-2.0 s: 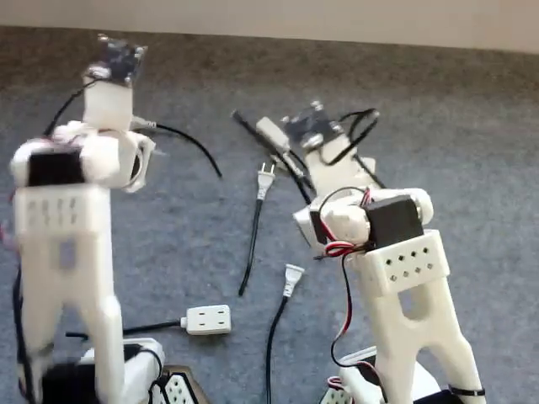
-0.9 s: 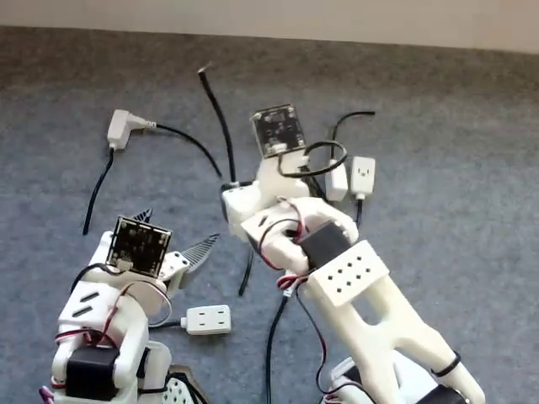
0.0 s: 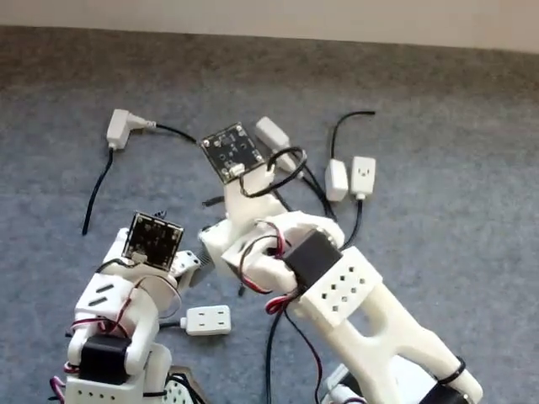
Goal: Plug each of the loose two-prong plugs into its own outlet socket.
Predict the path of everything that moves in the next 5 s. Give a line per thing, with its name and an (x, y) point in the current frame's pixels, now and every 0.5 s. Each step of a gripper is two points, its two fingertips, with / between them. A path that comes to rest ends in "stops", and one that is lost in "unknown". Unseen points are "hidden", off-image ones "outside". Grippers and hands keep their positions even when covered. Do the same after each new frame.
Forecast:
white two-prong plug with black cord: (251, 231) (274, 246) (302, 250) (354, 276) (364, 284) (363, 285) (366, 290) (367, 267) (365, 265) (369, 261) (373, 269)
left gripper: (165, 211)/(231, 242) (159, 210)/(223, 235) (143, 212)/(209, 228) (145, 210)/(210, 229) (145, 210)/(211, 230) (145, 210)/(211, 230) (147, 211)/(212, 232) (152, 211)/(216, 235) stops
right gripper: (237, 210)/(227, 219) (271, 226)/(259, 232) (307, 238)/(296, 245) (375, 267)/(361, 273) (382, 274)/(371, 284) (374, 278)/(366, 291) (375, 278)/(368, 294) (395, 248)/(374, 262) (367, 261)/(363, 286) (359, 270)/(365, 288) (359, 275)/(365, 292)

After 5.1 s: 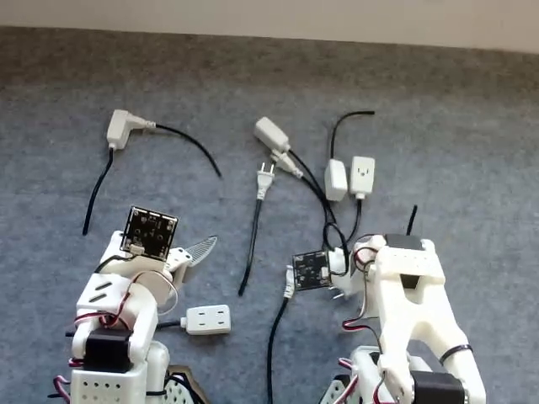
white two-prong plug with black cord: (373, 270) (366, 284) (347, 282) (276, 272) (238, 273) (253, 269) (270, 263) (279, 258) (264, 262) (264, 263) (274, 265)
left gripper: (154, 212)/(217, 236) (153, 212)/(217, 235) (152, 212)/(215, 235) (142, 213)/(210, 225) (145, 215)/(210, 229) (146, 222)/(213, 236) (143, 221)/(210, 233) (141, 217)/(206, 227) (155, 216)/(220, 232) (172, 225)/(232, 249) (125, 211)/(188, 216)
right gripper: (359, 275)/(365, 292) (355, 278)/(354, 295) (336, 272)/(329, 287) (268, 258)/(257, 271) (230, 260)/(220, 273) (243, 254)/(232, 268) (258, 247)/(247, 261) (267, 242)/(255, 255) (252, 248)/(241, 261) (252, 248)/(241, 262) (263, 251)/(251, 263)

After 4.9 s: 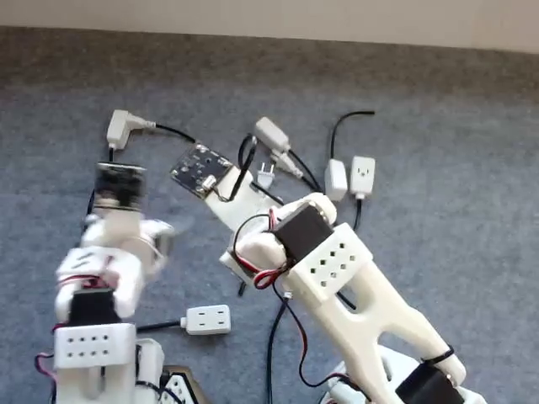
white two-prong plug with black cord: (273, 261) (278, 290) (261, 284) (244, 298) (239, 304) (239, 306) (235, 317) (226, 347) (222, 359) stops
white outlet socket with black cord: (189, 322) (189, 322) (189, 322) (189, 322) (189, 322) (189, 323) (189, 329) (191, 341) (191, 346) stops
left gripper: (131, 215)/(194, 221) (88, 189)/(148, 181) (4, 181)/(59, 162) (1, 190)/(37, 165) (0, 195)/(28, 168) (0, 198)/(24, 171) (0, 198)/(24, 170) (0, 197)/(24, 170) (0, 193)/(32, 168) (41, 167)/(93, 162) (159, 221)/(196, 257)
right gripper: (262, 246)/(251, 259) (269, 283)/(253, 290) (250, 274)/(234, 279) (235, 293)/(219, 297) (230, 298)/(214, 302) (231, 301)/(215, 304) (234, 307)/(214, 310) (241, 322)/(213, 326) (257, 274)/(226, 279) (310, 215)/(279, 223) (369, 239)/(342, 246)

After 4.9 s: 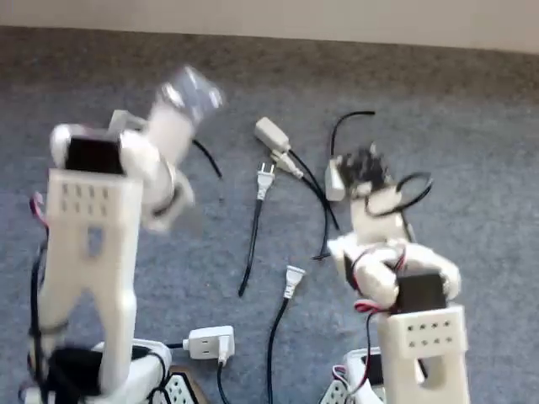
white two-prong plug with black cord: (222, 359) (222, 359) (222, 357) (231, 353) (207, 285) (170, 197) (132, 108) (145, 111) (158, 114) (163, 115) (163, 115)
white outlet socket with black cord: (191, 346) (191, 346) (191, 345) (189, 332) (160, 277) (132, 214) (105, 153) (120, 160) (135, 167) (141, 170) (141, 170)
left gripper: (156, 202)/(199, 233) (170, 299)/(185, 353) (195, 315)/(198, 362) (203, 315)/(202, 346) (170, 259)/(179, 284) (135, 196)/(152, 220) (103, 135)/(127, 158) (97, 130)/(128, 153) (91, 126)/(128, 148) (80, 116)/(119, 131) (165, 136)/(196, 159)
right gripper: (372, 231)/(343, 238) (355, 271)/(340, 276) (358, 273)/(345, 277) (358, 274)/(346, 277) (358, 274)/(346, 277) (358, 274)/(346, 277) (358, 274)/(346, 277) (358, 274)/(346, 277) (358, 274)/(346, 277) (359, 274)/(347, 278) (405, 265)/(393, 265)

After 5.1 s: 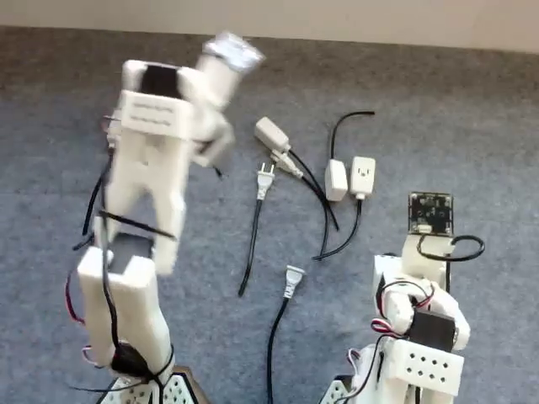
white outlet socket with black cord: (285, 148) (285, 148) (295, 144) (299, 142) (298, 142) (288, 143) (244, 96) (227, 132) (219, 191) (202, 247) (149, 294)
white two-prong plug with curved black cord: (300, 180) (300, 180) (300, 176) (300, 174) (300, 174) (296, 175) (288, 173) stops
left gripper: (187, 141)/(216, 167) (252, 140)/(273, 169) (254, 131)/(281, 151) (263, 127)/(291, 143) (267, 127)/(294, 143) (266, 130)/(287, 142) (235, 99)/(249, 110) (223, 135)/(230, 150) (217, 189)/(218, 209) (202, 241)/(201, 265) (152, 282)/(159, 306)
right gripper: (416, 263)/(404, 262) (446, 284)/(435, 279) (437, 280)/(426, 277) (431, 278)/(419, 275) (429, 277)/(417, 274) (429, 277)/(418, 274) (426, 278)/(414, 276) (421, 278)/(409, 277) (415, 277)/(404, 277) (411, 277)/(399, 277) (411, 277)/(399, 277)

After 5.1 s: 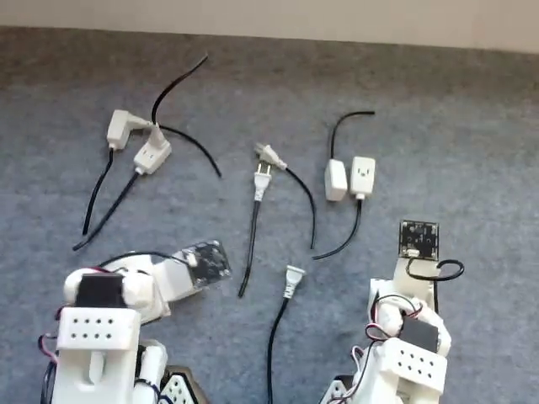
white outlet socket with black cord: (139, 303) (162, 305) (162, 297) (165, 291) (184, 288) (200, 299) (194, 290) (185, 268) (188, 276) (199, 309) (202, 313)
left gripper: (141, 290)/(151, 315) (160, 291)/(172, 318) (165, 285)/(176, 312) (174, 279)/(181, 306) (195, 274)/(196, 302) (213, 285)/(212, 312) (197, 259)/(207, 292) (171, 212)/(194, 237) (178, 221)/(197, 244) (196, 248)/(207, 275) (172, 236)/(191, 263)
right gripper: (411, 277)/(399, 277) (408, 277)/(396, 277) (407, 277)/(395, 277) (407, 277)/(395, 277) (406, 277)/(394, 277) (406, 277)/(394, 277) (403, 279)/(392, 279) (377, 271)/(365, 274) (375, 286)/(363, 288) stops

